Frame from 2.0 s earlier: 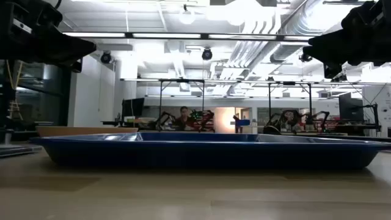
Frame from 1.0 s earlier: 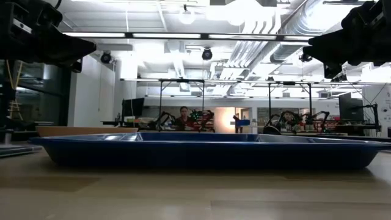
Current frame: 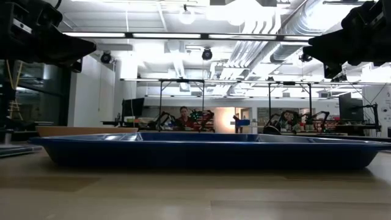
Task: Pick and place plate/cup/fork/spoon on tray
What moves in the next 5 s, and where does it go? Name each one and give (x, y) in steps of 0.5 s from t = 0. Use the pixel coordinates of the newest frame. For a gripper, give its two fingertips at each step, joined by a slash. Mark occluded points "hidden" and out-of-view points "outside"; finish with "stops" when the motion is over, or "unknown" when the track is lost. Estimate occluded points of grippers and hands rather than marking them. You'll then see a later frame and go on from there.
robot's right gripper: (308, 44)/(304, 51) (308, 44)/(304, 51) (308, 44)/(304, 51) (307, 45)/(303, 51) outside/(315, 1) outside/(259, 1) (275, 63)/(278, 64) (349, 103)/(356, 103) outside (379, 135)/(389, 135) (347, 111)/(348, 111)

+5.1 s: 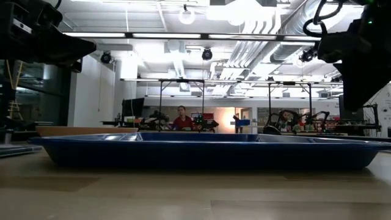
spoon with wooden handle: hidden hidden hidden hidden hidden (380, 133) (298, 64) (222, 93) (220, 125) (231, 137) (231, 139)
robot's right gripper: (346, 110)/(349, 111) (364, 120)/(390, 120) (374, 141)/outside (385, 155)/outside (389, 154)/(390, 153) (376, 133)/(379, 132) (277, 64)/(278, 65) (204, 88)/(204, 88) (210, 131)/(209, 130) (221, 141)/(221, 141) (220, 144)/(220, 144)

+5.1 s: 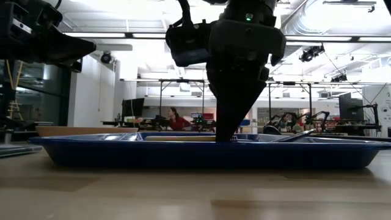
robot's left gripper: (95, 48)/(94, 48) (95, 49)/(94, 48) (95, 49)/(94, 48) (95, 48)/(94, 48) (95, 49)/(94, 48) (95, 49)/(94, 48) (95, 49)/(94, 48) (96, 45)/(95, 44) (102, 20)/(100, 17) (114, 68)/(113, 64) (90, 117)/(89, 122)
robot's right gripper: (219, 144)/(220, 144) (220, 145)/(220, 144) (220, 145)/(219, 144) (220, 145)/(220, 143) (229, 132)/(227, 129) (264, 103)/(262, 99) (244, 56)/(246, 60) (241, 45)/(243, 50) stops

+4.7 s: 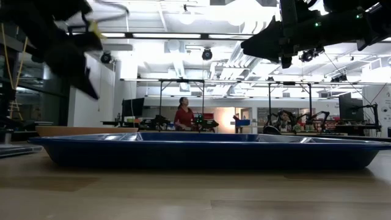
salmon pink plate: (87, 134) (88, 134) (92, 133) (95, 134) (95, 134) (95, 134) (95, 134) (95, 126) (120, 93) (183, 98) (201, 124)
robot's left gripper: (97, 99)/(96, 98) (86, 125)/(85, 133) (87, 133)/(88, 140) (105, 98)/(105, 98) (102, 107)/(103, 109) (93, 127)/(94, 131) (91, 137)/(92, 143) (94, 129)/(94, 129) (121, 85)/(121, 85) (157, 97)/(157, 97) (166, 134)/(165, 135)
robot's right gripper: (241, 46)/(243, 51) (241, 46)/(243, 51) (241, 49)/(243, 54) (241, 50)/(243, 55) (241, 50)/(243, 56) (241, 52)/(243, 58) (242, 53)/(244, 58) (242, 54)/(244, 59) (242, 54)/(244, 59) (242, 39)/(244, 44) (241, 38)/(244, 44)

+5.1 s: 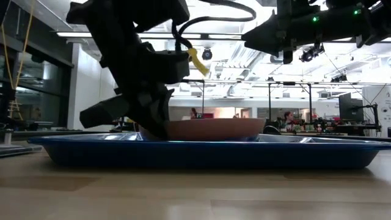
blue metal tray: (213, 151) (213, 151) (213, 151) (204, 151) (161, 150) (153, 150) stops
salmon pink plate: (202, 130) (206, 130) (208, 134) (206, 134) (194, 135) (186, 134) (177, 133) stops
robot's left gripper: (167, 136)/(166, 137) (178, 133)/(177, 134) (185, 130)/(180, 136) (165, 133)/(157, 143) (145, 135)/(136, 144) (135, 126)/(126, 135) (123, 127)/(114, 135) (128, 104)/(120, 110) (125, 46)/(125, 49) (144, 64)/(149, 63) (149, 118)/(156, 113)
robot's right gripper: (241, 38)/(244, 44) (241, 38)/(244, 44) (241, 38)/(244, 44) (241, 39)/(244, 44) (241, 38)/(244, 44) (241, 40)/(244, 45) (241, 40)/(244, 46) (241, 40)/(244, 46) (241, 43)/(244, 49) (241, 44)/(244, 50) (241, 47)/(243, 53)

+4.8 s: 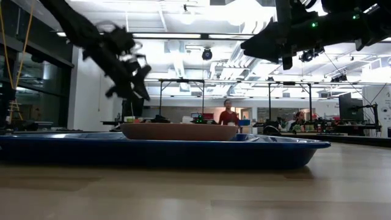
iridescent metal fork: hidden hidden hidden hidden hidden (181, 126) (185, 76) (183, 64) (182, 61) (184, 70) (190, 65)
robot's left gripper: (142, 103)/(149, 100) (148, 129)/(155, 124) (146, 131)/(153, 128) (148, 135)/(156, 131) (152, 133)/(154, 132) (157, 110)/(157, 110) (157, 64)/(157, 64) (149, 50)/(149, 50) (145, 54)/(145, 54) (149, 50)/(149, 50) (153, 45)/(153, 45)
robot's right gripper: (241, 46)/(243, 52) (241, 48)/(243, 53) (241, 48)/(243, 53) (241, 48)/(243, 53) (241, 48)/(243, 53) (241, 50)/(243, 55) (241, 50)/(243, 56) (241, 50)/(243, 56) (241, 50)/(244, 55) (240, 42)/(242, 48) (209, 57)/(215, 64)

